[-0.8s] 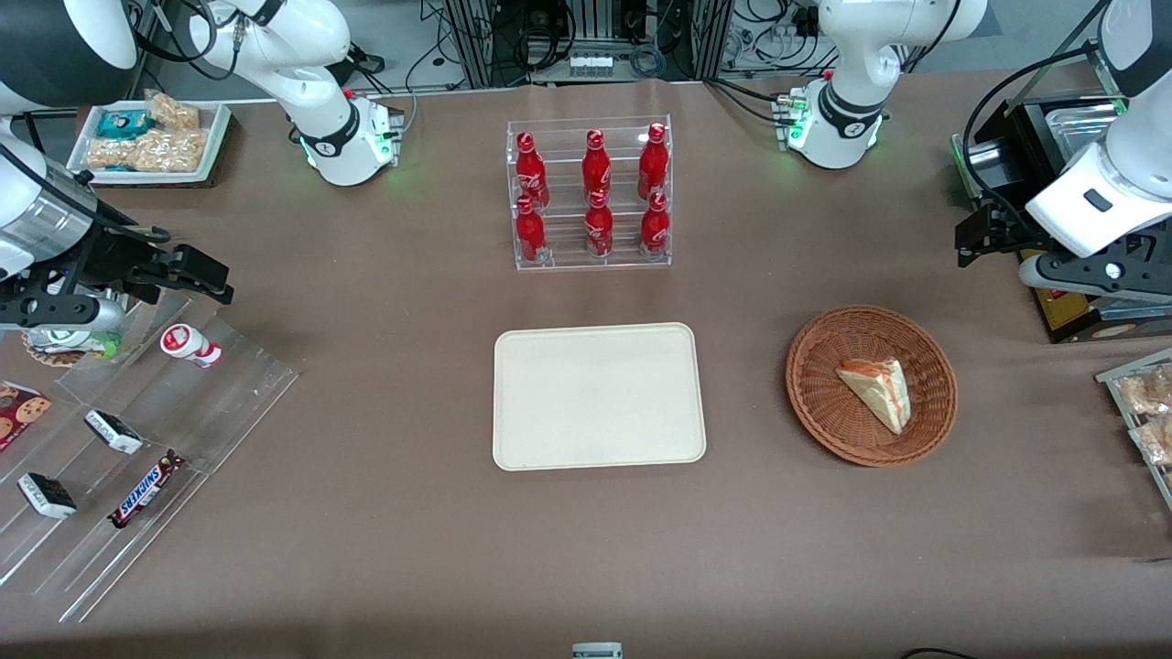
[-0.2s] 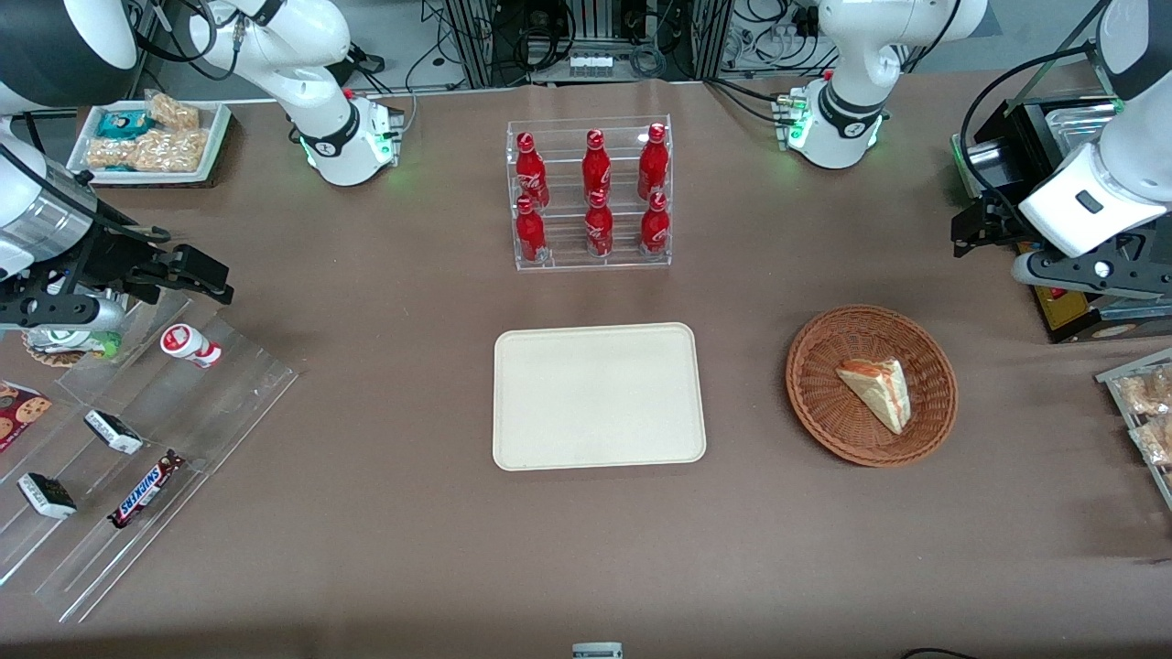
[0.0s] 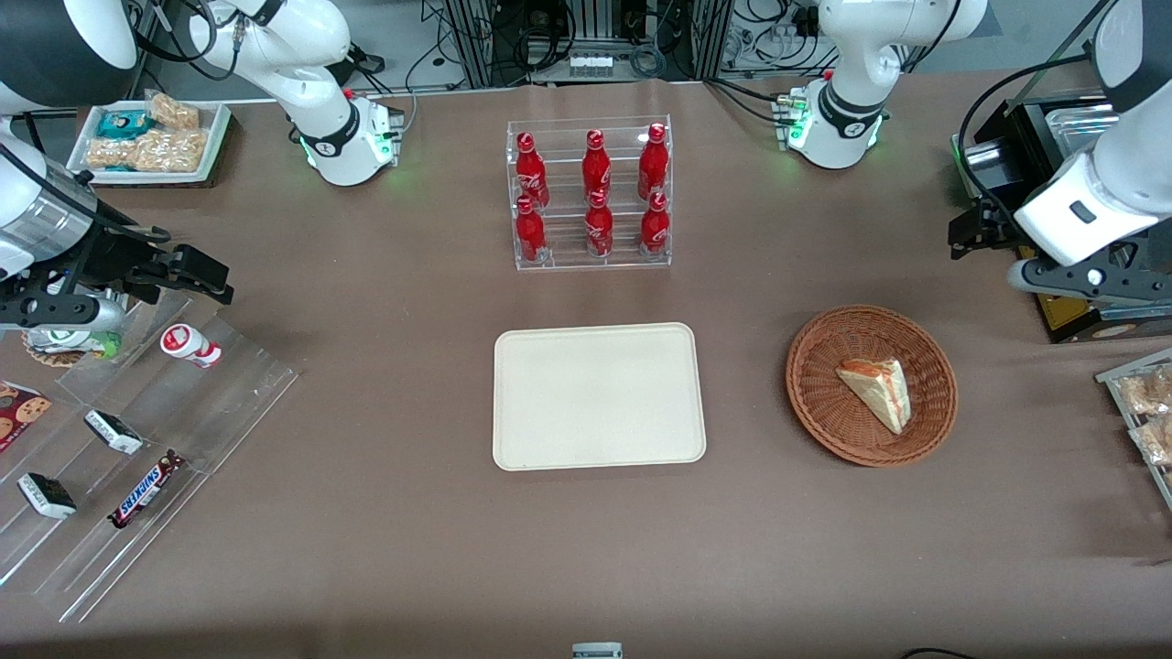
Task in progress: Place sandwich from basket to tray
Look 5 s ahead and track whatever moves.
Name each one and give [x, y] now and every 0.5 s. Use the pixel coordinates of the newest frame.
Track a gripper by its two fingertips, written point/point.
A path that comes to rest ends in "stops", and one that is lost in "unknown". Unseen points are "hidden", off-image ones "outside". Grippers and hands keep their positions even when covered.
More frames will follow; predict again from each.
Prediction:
triangular sandwich: [879, 392] [879, 392] [879, 392] [879, 392] [876, 392] [863, 392] [742, 408] [637, 407] [604, 401] stops
gripper: [957, 253]/[1032, 263] [914, 322]/[978, 328] [879, 360]/[931, 347] [874, 391]/[904, 356] [873, 388]/[887, 371] [861, 382]/[872, 373] [734, 387]/[748, 382] [625, 386]/[638, 384] [600, 381]/[608, 380] [584, 385]/[612, 382] [628, 368]/[685, 354]

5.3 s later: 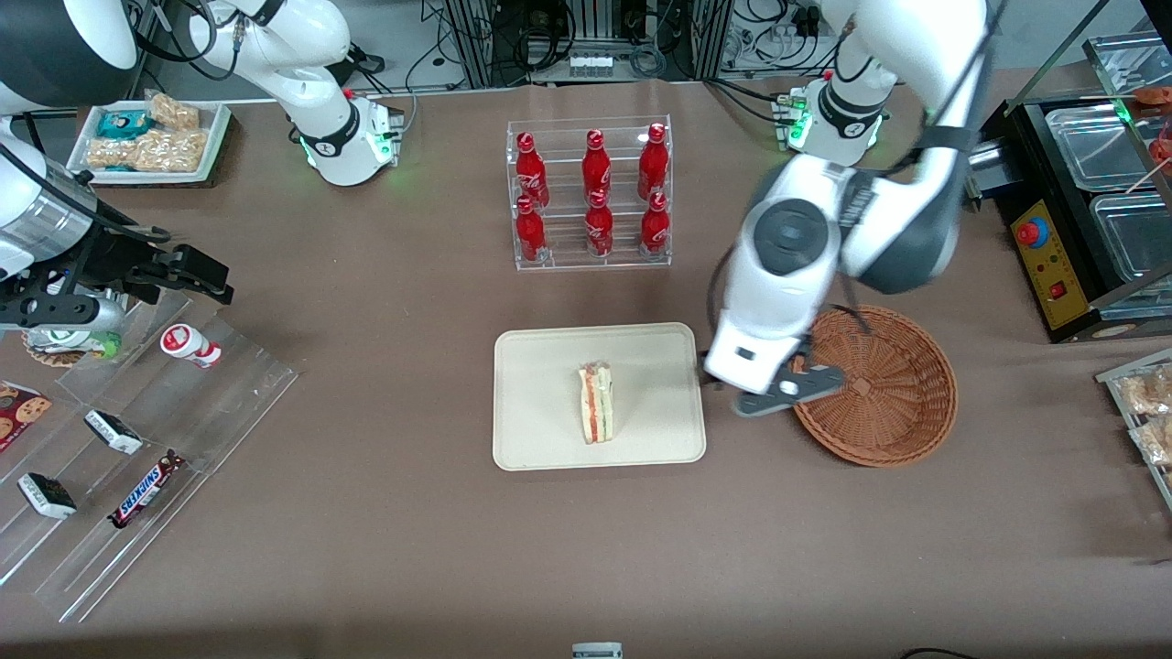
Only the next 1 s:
gripper: [719, 384]/[778, 366] [861, 351]/[926, 340] [936, 288]/[1009, 286]

